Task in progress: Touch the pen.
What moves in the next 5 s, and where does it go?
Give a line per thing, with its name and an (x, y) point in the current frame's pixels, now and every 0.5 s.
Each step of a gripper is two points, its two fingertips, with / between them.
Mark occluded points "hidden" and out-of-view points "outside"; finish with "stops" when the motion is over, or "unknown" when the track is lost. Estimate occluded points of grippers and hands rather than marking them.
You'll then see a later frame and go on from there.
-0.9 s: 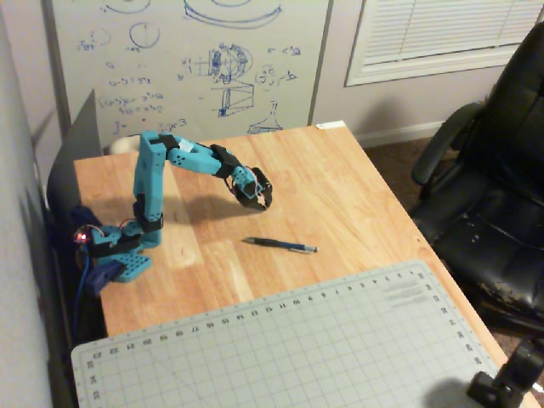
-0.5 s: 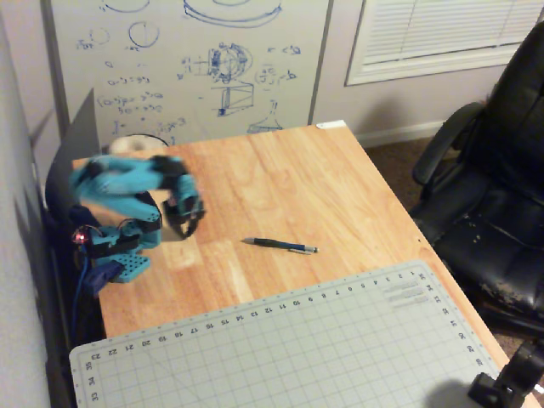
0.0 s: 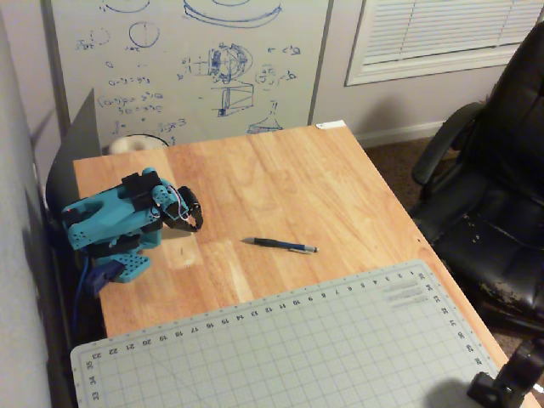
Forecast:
gripper: (196, 230)/(200, 229) (218, 211)/(221, 207) (252, 154)/(252, 150) (280, 145)/(279, 142) (298, 176)/(299, 172) (277, 211)/(281, 208) (272, 225)/(276, 223) (271, 236)/(275, 235) stops

